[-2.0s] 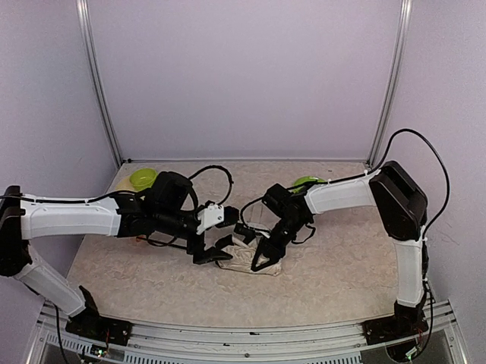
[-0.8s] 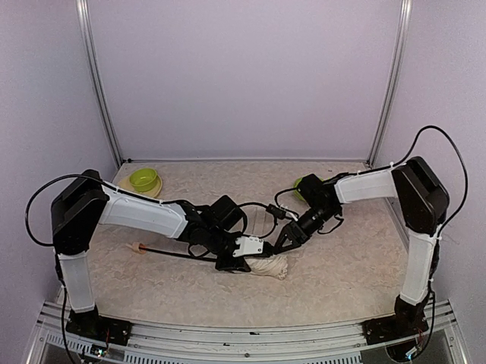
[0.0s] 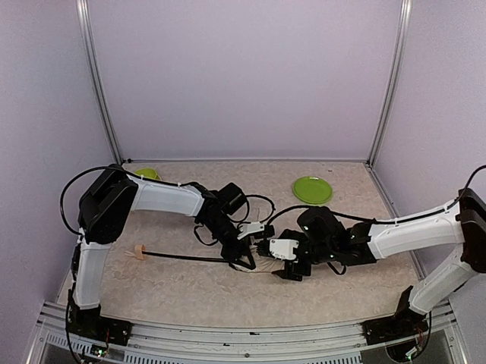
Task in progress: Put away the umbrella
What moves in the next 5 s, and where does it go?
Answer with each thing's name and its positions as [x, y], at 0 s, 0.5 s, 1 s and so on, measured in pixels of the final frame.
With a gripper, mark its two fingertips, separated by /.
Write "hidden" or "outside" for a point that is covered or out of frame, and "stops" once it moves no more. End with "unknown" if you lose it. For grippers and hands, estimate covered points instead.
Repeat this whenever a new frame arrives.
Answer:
robot's left gripper: [252, 264]/[252, 270] [251, 263]/[251, 269] [223, 225]/[233, 239] [228, 207]/[234, 238] [243, 253]/[237, 285] [246, 268]/[242, 283] [251, 268]/[249, 279] [253, 263]/[254, 269] [252, 265]/[253, 270] [250, 267]/[251, 271] [236, 245]/[242, 252]
robot's right gripper: [273, 273]/[275, 245] [268, 267]/[268, 258] [265, 264]/[265, 258] [260, 267]/[261, 263] [262, 281]/[263, 279] [264, 278]/[264, 278] [285, 250]/[291, 245] [281, 272]/[284, 246] [272, 270]/[271, 240] [266, 267]/[265, 260] [267, 269]/[267, 262]

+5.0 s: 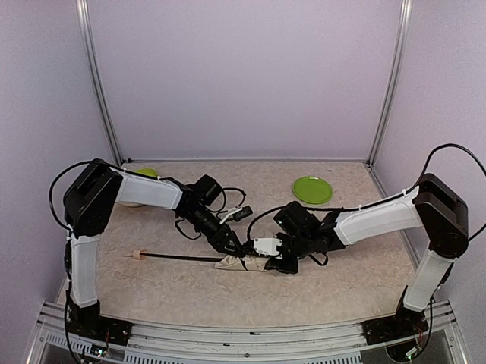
beige folding umbrella: [222, 260] [223, 257] [225, 253] [226, 256] [228, 259] [229, 254] [223, 246] [215, 239] [213, 238] [213, 241] [213, 243]
robot's left gripper: [237, 248]/[243, 254] [223, 212]/[232, 222] [242, 238]/[241, 267] [242, 254]/[237, 281] [249, 254]/[248, 274] [250, 257]/[249, 266] [246, 241]/[248, 249] [231, 233]/[235, 238] [231, 228]/[235, 234] [230, 235]/[234, 241] [232, 236]/[236, 242]
robot's right gripper: [267, 269]/[267, 262] [268, 269]/[268, 263] [266, 268]/[267, 266] [266, 274]/[267, 274] [268, 269]/[269, 269] [270, 263]/[271, 263] [288, 238]/[295, 234] [281, 237]/[288, 229] [260, 240]/[268, 231] [250, 248]/[258, 241] [256, 261]/[264, 255]

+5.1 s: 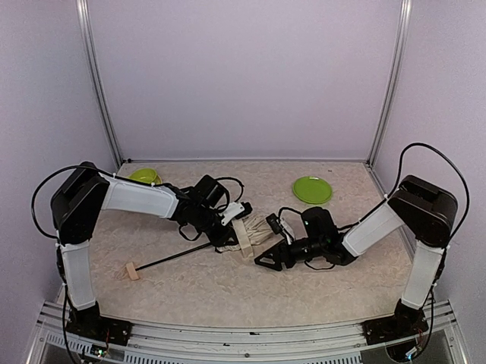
beige folding umbrella: [213, 243] [213, 243] [213, 243] [211, 234] [207, 221] [204, 210] [221, 229] [236, 247] [238, 259] stops
robot's left gripper: [232, 236]/[236, 242] [232, 236]/[237, 243] [233, 237]/[237, 243] [239, 257]/[240, 266] [232, 186]/[236, 195] [216, 195]/[222, 202] [239, 231]/[242, 240] [260, 235]/[260, 246] [260, 257]/[260, 266] stops
robot's right gripper: [255, 261]/[264, 256] [244, 254]/[250, 249] [244, 250]/[244, 250] [275, 184]/[275, 184] [277, 211]/[277, 211] [265, 245]/[265, 245] [281, 167]/[281, 167] [274, 161]/[274, 161] [270, 184]/[270, 184] [279, 200]/[280, 200] [288, 198]/[298, 197]

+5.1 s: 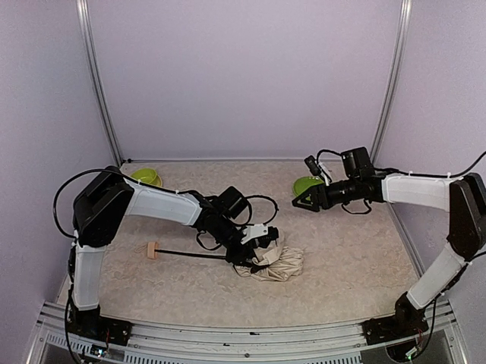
robot's left gripper: [258, 260]/[258, 267] [258, 260]/[258, 266] [258, 260]/[258, 266] [257, 259]/[258, 266] [258, 265]/[257, 271] [254, 258]/[253, 270] [239, 230]/[243, 253] [257, 238]/[262, 253] [242, 229]/[246, 234] [251, 210]/[257, 244] [259, 248]/[256, 279]
robot's right gripper: [293, 203]/[300, 200] [282, 271]/[285, 258] [270, 285]/[277, 266] [260, 275]/[262, 266] [262, 260]/[262, 260] [258, 257]/[258, 257] [259, 253]/[259, 253] [260, 251]/[260, 251] [261, 250]/[261, 250] stops

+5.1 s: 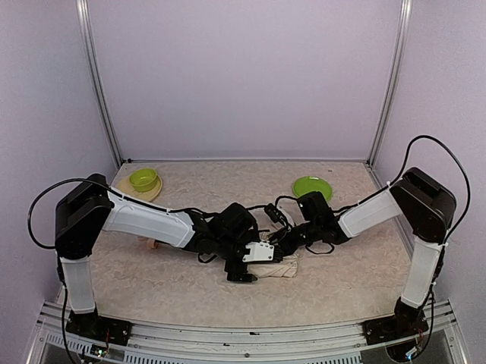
beige folding umbrella: [234, 256] [234, 256] [235, 256] [233, 256] [227, 260] [235, 242] [233, 230] [231, 233] [232, 234] [224, 221] [217, 220]
robot's left gripper: [259, 247]/[255, 279] [261, 244]/[257, 275] [259, 258]/[256, 273] [256, 261]/[255, 265] [243, 265]/[241, 270] [246, 243]/[245, 249] [235, 225]/[234, 231] [229, 225]/[227, 231] [231, 228]/[228, 234] [225, 208]/[224, 213] [226, 198]/[228, 201]
robot's right gripper: [264, 248]/[264, 248] [265, 247]/[266, 246] [276, 240]/[280, 238] [290, 221]/[296, 215] [286, 242]/[288, 225] [277, 250]/[278, 231] [277, 243]/[279, 226] [266, 246]/[267, 223] [253, 254]/[250, 231] [261, 255]/[261, 255] [253, 257]/[253, 257]

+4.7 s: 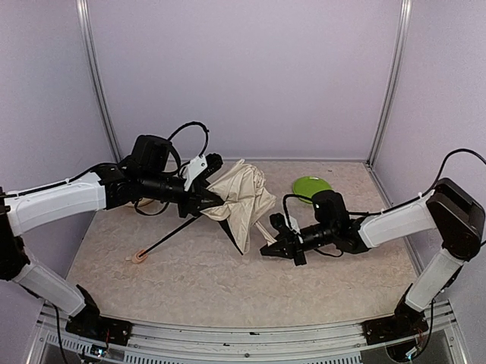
beige folding umbrella: [216, 208] [218, 233] [221, 246] [225, 246] [226, 250] [225, 255] [224, 251] [224, 250] [226, 248] [229, 244] [231, 248]
robot's left gripper: [220, 195]/[221, 199] [242, 211]/[244, 214] [261, 246]/[262, 251] [261, 252]/[261, 256] [255, 242]/[255, 249] [246, 228]/[249, 254] [273, 224]/[279, 258] [257, 226]/[262, 255] [255, 232]/[259, 256] [252, 240]/[254, 248] [255, 248]/[255, 253]
robot's right gripper: [262, 254]/[262, 254] [248, 249]/[248, 249] [270, 233]/[270, 233] [266, 233]/[266, 233] [259, 228]/[259, 228] [262, 224]/[262, 224] [264, 221]/[264, 221] [264, 222]/[264, 222] [267, 223]/[267, 223] [271, 223]/[271, 223] [265, 219]/[265, 219]

